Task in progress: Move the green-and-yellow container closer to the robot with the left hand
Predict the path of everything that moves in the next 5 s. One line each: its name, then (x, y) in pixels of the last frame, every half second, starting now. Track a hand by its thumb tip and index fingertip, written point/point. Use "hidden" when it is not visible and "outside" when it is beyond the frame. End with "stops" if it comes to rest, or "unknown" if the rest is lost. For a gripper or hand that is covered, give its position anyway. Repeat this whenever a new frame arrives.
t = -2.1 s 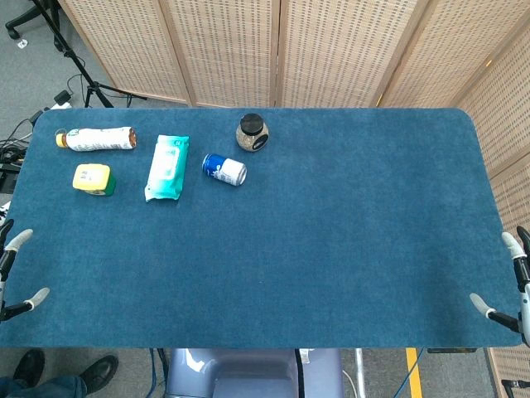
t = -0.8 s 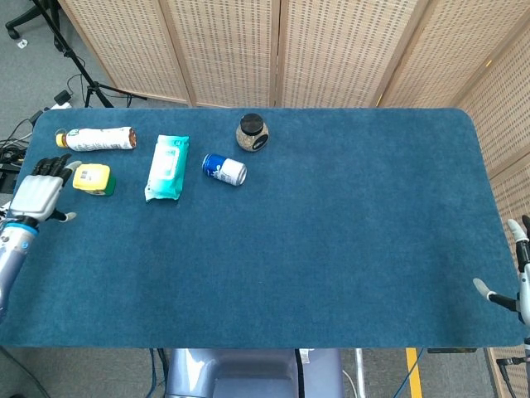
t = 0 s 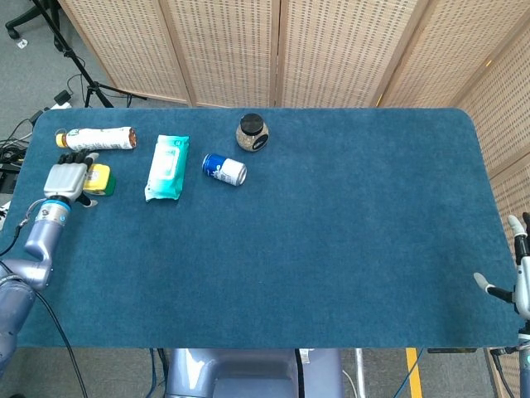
green-and-yellow container: (94, 179) (95, 182) (104, 181) (110, 228) (89, 242) (95, 247) (95, 247) (97, 246) (110, 239) (132, 235) (134, 245)
left robot hand: (96, 202)/(98, 155) (104, 196)/(100, 164) (104, 197)/(110, 163) (114, 244)/(118, 207) (95, 259)/(92, 220) (91, 269)/(93, 217) (96, 269)/(97, 220) (109, 260)/(109, 226) (122, 251)/(114, 221) (133, 250)/(132, 217) (127, 258)/(129, 218)

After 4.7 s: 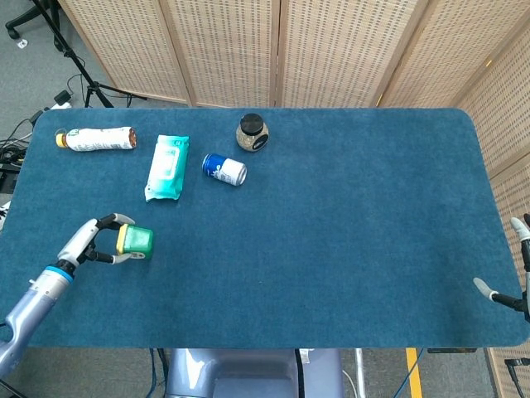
green-and-yellow container: (135, 242) (134, 247) (133, 250) (133, 250) (133, 250) (133, 250) (130, 248) (146, 243) (162, 240) (157, 252) (153, 257)
left robot hand: (132, 255)/(134, 223) (124, 260)/(125, 214) (121, 264)/(128, 210) (125, 269)/(137, 214) (131, 270)/(137, 216) (146, 267)/(151, 224) (146, 262)/(146, 232) (158, 252)/(155, 225) (169, 247)/(165, 220) (162, 259)/(161, 233) (161, 266)/(155, 219)

